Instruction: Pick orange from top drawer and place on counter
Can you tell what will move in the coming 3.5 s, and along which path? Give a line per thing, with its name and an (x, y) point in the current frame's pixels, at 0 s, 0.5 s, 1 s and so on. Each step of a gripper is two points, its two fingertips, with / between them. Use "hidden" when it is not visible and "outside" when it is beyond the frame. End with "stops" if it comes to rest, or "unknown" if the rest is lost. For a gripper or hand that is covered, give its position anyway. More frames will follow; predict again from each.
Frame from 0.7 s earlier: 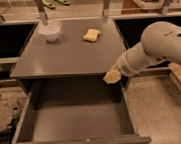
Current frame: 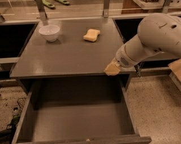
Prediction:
orange: hidden hidden hidden (109, 63) (106, 62) (104, 61) stops
robot gripper: (106, 73)/(108, 68) (104, 71)/(107, 66) (103, 68)/(106, 63) (101, 66)/(104, 62) (99, 65)/(102, 61) (97, 64)/(100, 60) stops

